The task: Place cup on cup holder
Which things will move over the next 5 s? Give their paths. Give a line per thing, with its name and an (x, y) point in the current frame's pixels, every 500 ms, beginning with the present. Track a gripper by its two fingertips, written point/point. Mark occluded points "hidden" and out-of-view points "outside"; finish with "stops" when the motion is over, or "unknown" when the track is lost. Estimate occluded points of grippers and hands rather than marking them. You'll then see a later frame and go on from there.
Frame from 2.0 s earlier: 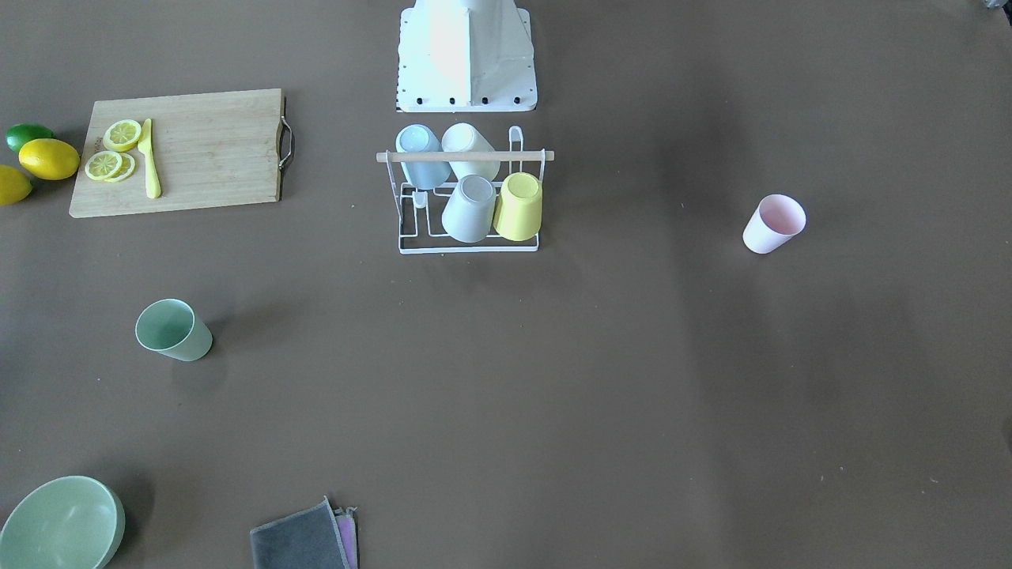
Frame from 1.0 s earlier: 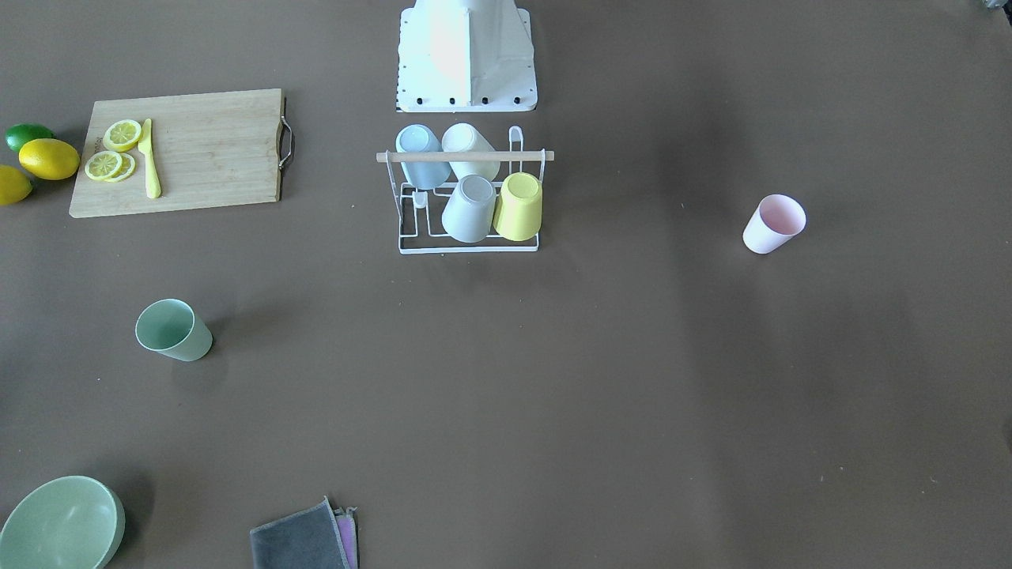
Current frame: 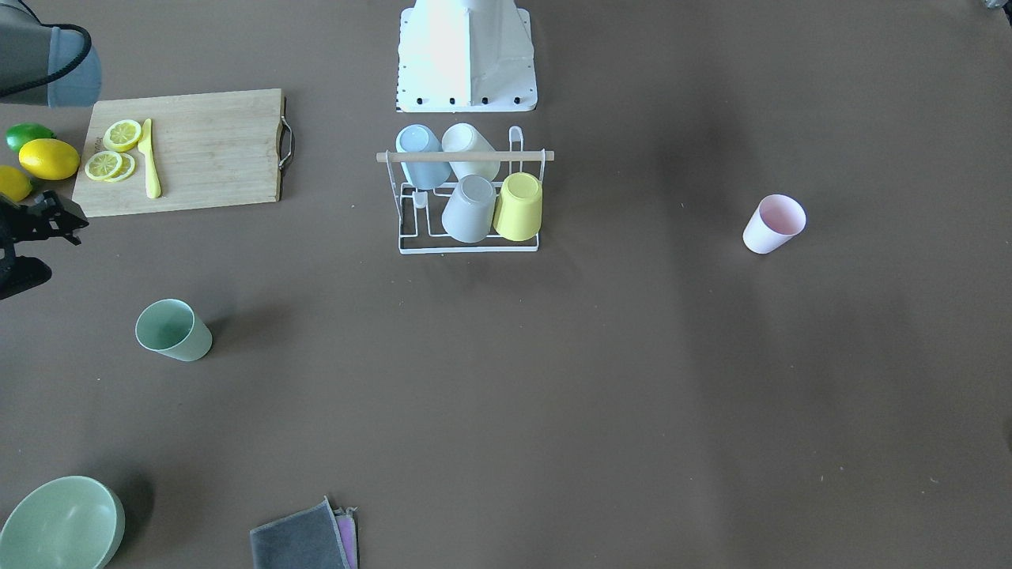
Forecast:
robot's left gripper: outside outside outside outside outside/(1006, 204) outside/(941, 224) (955, 248)/(887, 234) (918, 279)/(856, 268) (850, 276)/(793, 263) (820, 260)/(764, 248) (804, 255)/(751, 244)
robot's right gripper: (75, 240)/outside (139, 275)/(72, 312) (181, 304)/(125, 352) (211, 307)/(169, 361) (213, 305)/(185, 360) (203, 307)/(181, 362) (189, 312)/(169, 367) (178, 316)/(159, 371) (175, 316)/(156, 371) stops

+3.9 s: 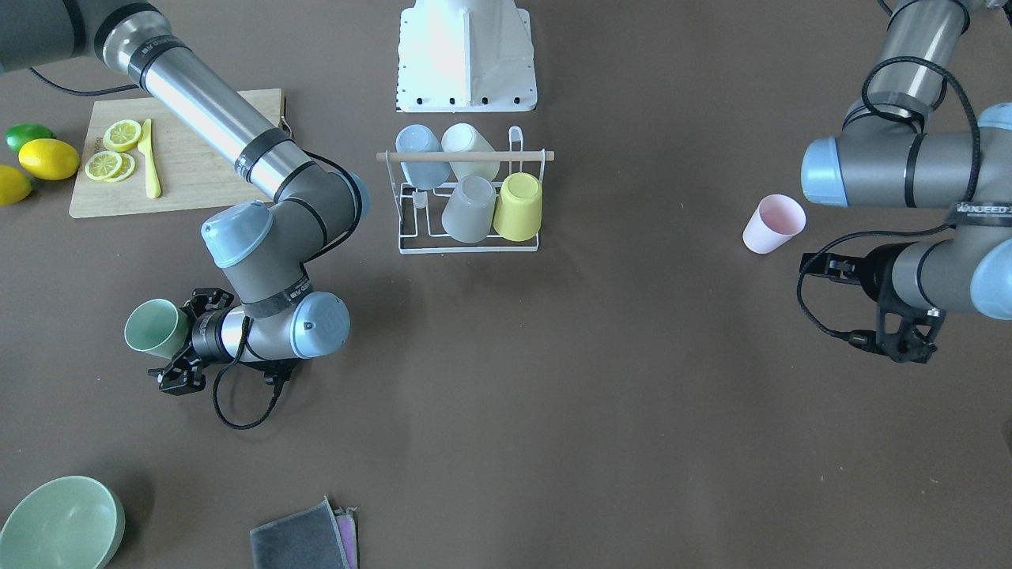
mint green cup: (163, 329) (160, 330) (157, 331) (155, 332) (152, 337) (124, 328) (85, 312) (45, 297) hidden hidden hidden
robot's left gripper: (866, 280)/(808, 267) (823, 262)/(767, 249) (807, 256)/(753, 244) (795, 255)/(743, 244) (781, 254)/(730, 243) (781, 248)/(733, 234) (789, 242)/(741, 227) (789, 241)/(740, 225) (786, 234)/(740, 220) (782, 220)/(745, 209) (797, 213)/(759, 200)
robot's right gripper: (176, 316)/(156, 371) (173, 316)/(154, 372) (171, 317)/(151, 373) (169, 318)/(149, 373) (169, 325)/(154, 365) (156, 335)/(138, 378) (129, 320)/(99, 362) (82, 289)/(44, 330) (57, 252)/(13, 290) (82, 264)/(41, 303) (138, 265)/(105, 305)

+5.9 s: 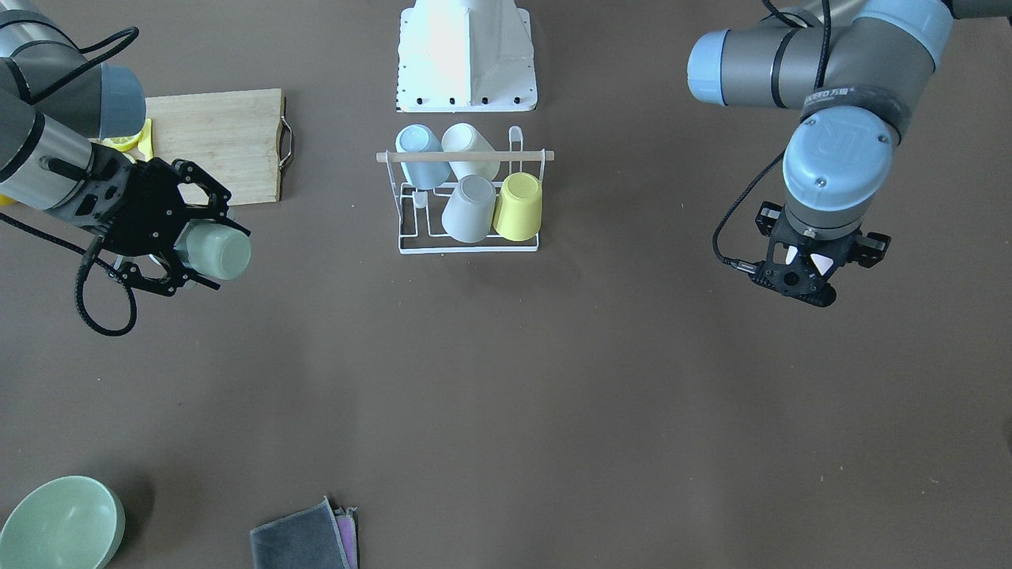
mint green cup: (212, 248) (272, 217) (333, 187) (388, 162) (408, 177) (423, 187) (431, 187) (428, 188) (428, 186) (427, 189) (423, 199)
pale pink cup: (811, 245) (761, 240) (711, 234) (661, 221) (608, 160) (567, 114) (542, 91) (527, 91) (517, 102) (511, 115) (513, 130)
robot's left gripper: (839, 259)/(791, 243) (820, 288)/(768, 274) (751, 295)/(698, 276) (670, 256)/(624, 225) (606, 196)/(568, 156) (569, 134)/(535, 94) (546, 114)/(514, 80) (530, 114)/(499, 82) (522, 124)/(491, 93) (514, 133)/(484, 104) (515, 140)/(485, 111)
robot's right gripper: (246, 237)/(220, 285) (288, 190)/(260, 243) (365, 155)/(337, 208) (433, 151)/(406, 199) (446, 170)/(418, 213) (458, 185)/(429, 226) (464, 184)/(436, 223) (461, 184)/(433, 222) (458, 184)/(430, 222) (462, 179)/(435, 216) (463, 177)/(436, 214)

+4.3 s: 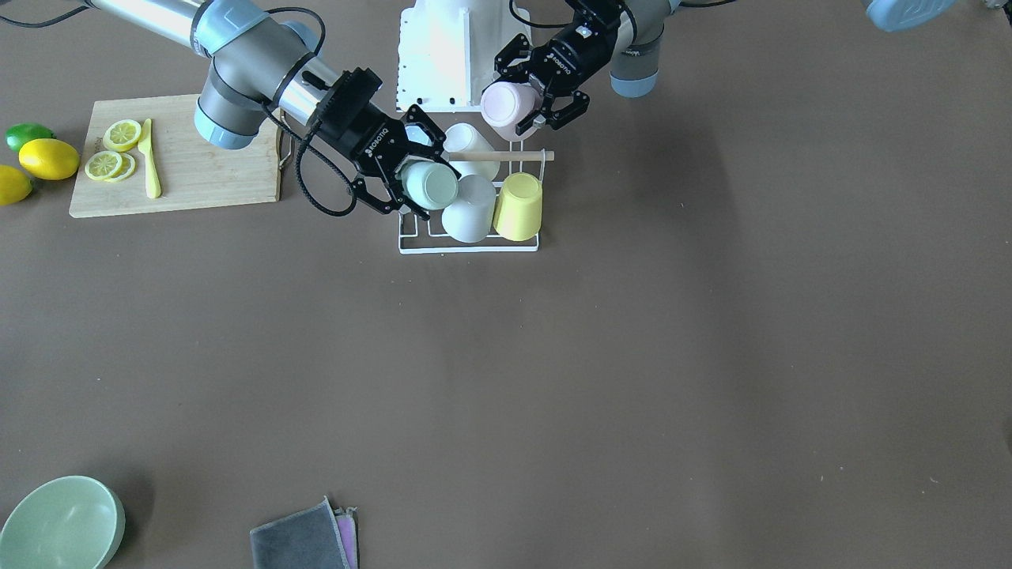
mint green cup: (428, 185) (425, 195) (421, 205) (418, 213) stops
pale pink cup: (511, 109) (512, 124) (514, 139) (516, 152) stops
robot's left gripper: (515, 131)/(485, 101) (515, 136)/(484, 107) (516, 143)/(486, 114) (529, 135)/(486, 96) (532, 115)/(484, 74) (557, 174)/(504, 132) (632, 272)/(578, 228) (713, 304)/(655, 268) (764, 284)/(706, 261) (875, 266)/(814, 258) (972, 236)/(914, 233)
robot's right gripper: (459, 182)/(432, 219) (463, 178)/(436, 214) (464, 170)/(431, 214) (464, 165)/(427, 215) (464, 164)/(427, 214) (449, 168)/(409, 221) (378, 183)/(335, 239) (303, 168)/(246, 217) (169, 190)/(98, 233) (6, 223)/outside outside

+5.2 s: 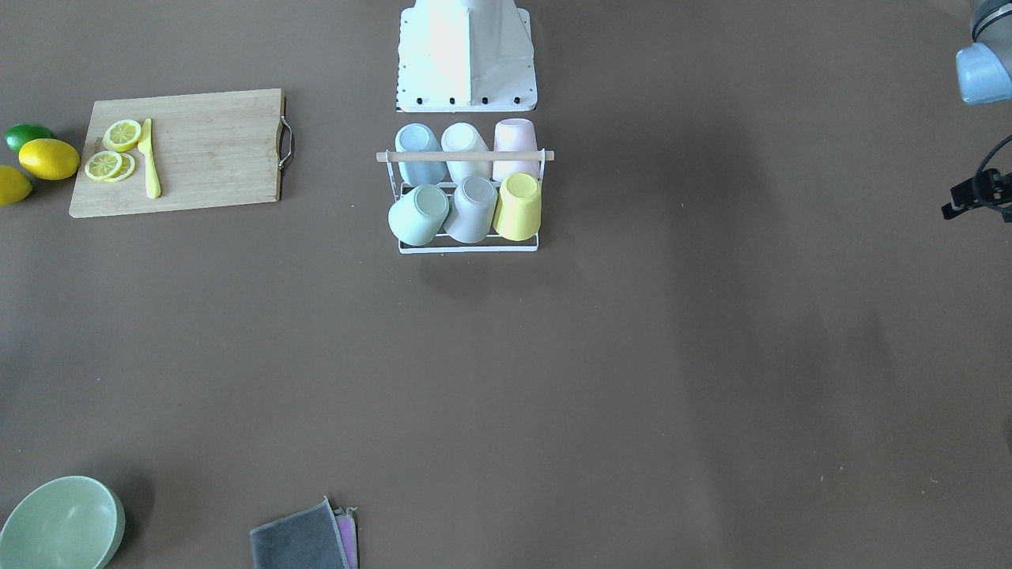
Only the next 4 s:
robot's left gripper: (1001, 217)/(947, 214) outside outside stops

